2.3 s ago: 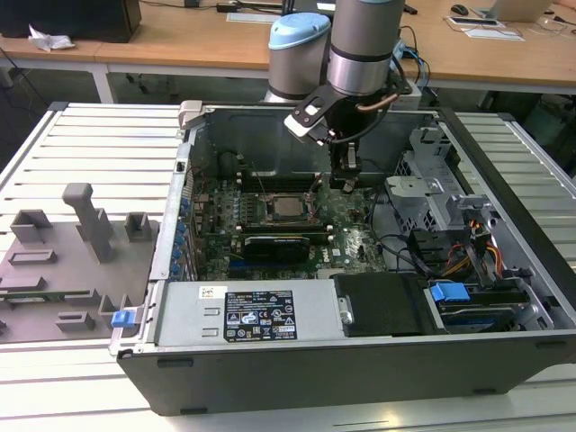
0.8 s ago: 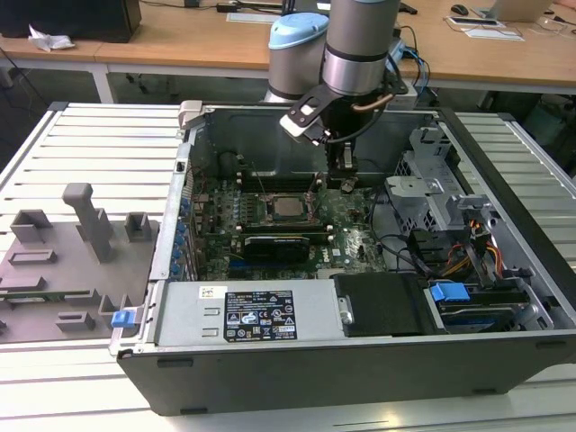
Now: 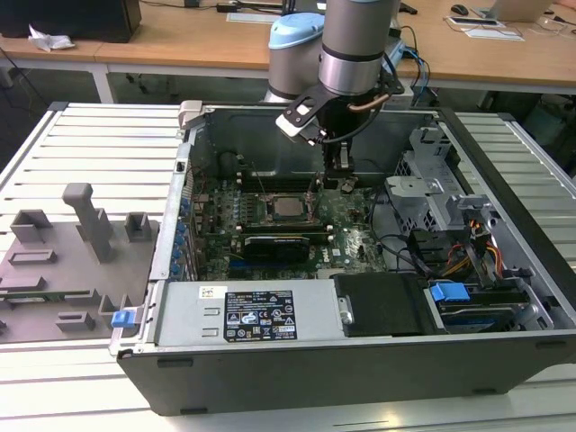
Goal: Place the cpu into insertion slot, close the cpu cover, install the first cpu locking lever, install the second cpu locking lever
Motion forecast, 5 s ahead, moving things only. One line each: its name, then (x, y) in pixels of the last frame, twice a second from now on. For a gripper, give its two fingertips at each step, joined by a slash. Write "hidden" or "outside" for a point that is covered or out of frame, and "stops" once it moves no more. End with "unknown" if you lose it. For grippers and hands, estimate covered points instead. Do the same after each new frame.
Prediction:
metal CPU socket cover: (315, 192) (314, 192) (313, 192) (312, 192) (311, 192) (311, 192) (307, 194) (299, 200) (292, 206) stops

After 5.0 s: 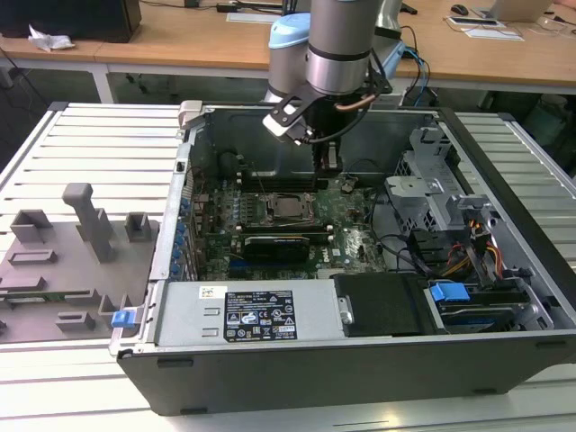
gripper: (320, 188)/(320, 188) (319, 188)/(319, 188) (318, 188)/(318, 188) (317, 188)/(317, 188) (316, 188)/(316, 188) (316, 188)/(316, 188) (314, 188)/(314, 188) (307, 189)/(307, 189) (305, 190)/(305, 190) (302, 191)/(302, 191) (300, 192)/(300, 191)

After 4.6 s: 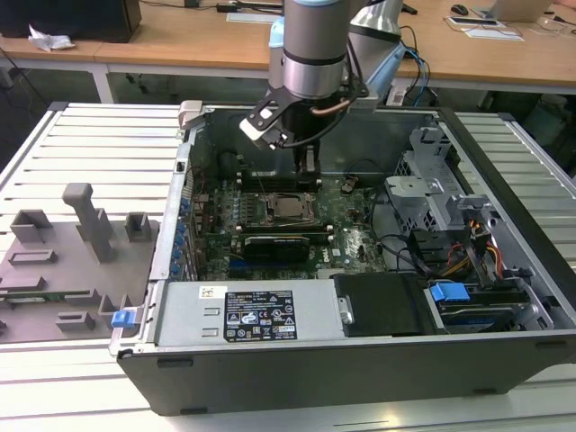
gripper: (302, 191)/(301, 191) (299, 192)/(299, 191) (295, 193)/(295, 193) (284, 199)/(284, 199) (280, 205)/(280, 205) (278, 208)/(278, 207) (280, 210)/(280, 209) (281, 207)/(281, 207) (286, 206)/(286, 205) (290, 206)/(290, 205) (293, 206)/(293, 205)

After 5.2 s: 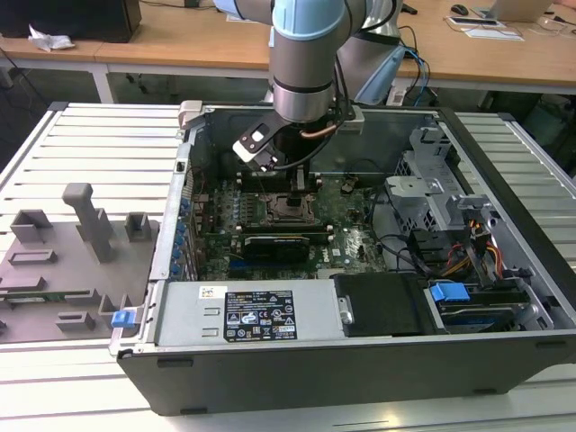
gripper: (293, 206)/(293, 205) (293, 205)/(293, 205) (293, 205)/(293, 205) (293, 204)/(293, 204) (293, 204)/(293, 204) (293, 204)/(293, 203) (294, 202)/(294, 202) (294, 198)/(294, 198) (294, 196)/(294, 196) stops

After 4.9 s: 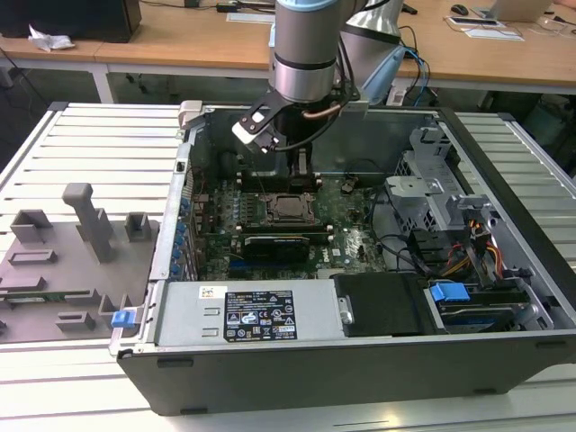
gripper: (295, 193)/(295, 193) (295, 192)/(295, 191) (295, 190)/(295, 190) (295, 189)/(295, 189) (295, 188)/(295, 188) (295, 186)/(295, 186) (296, 185)/(296, 184) (296, 182)/(296, 182) (296, 180)/(296, 179) (297, 174)/(297, 174) (297, 169)/(297, 169)

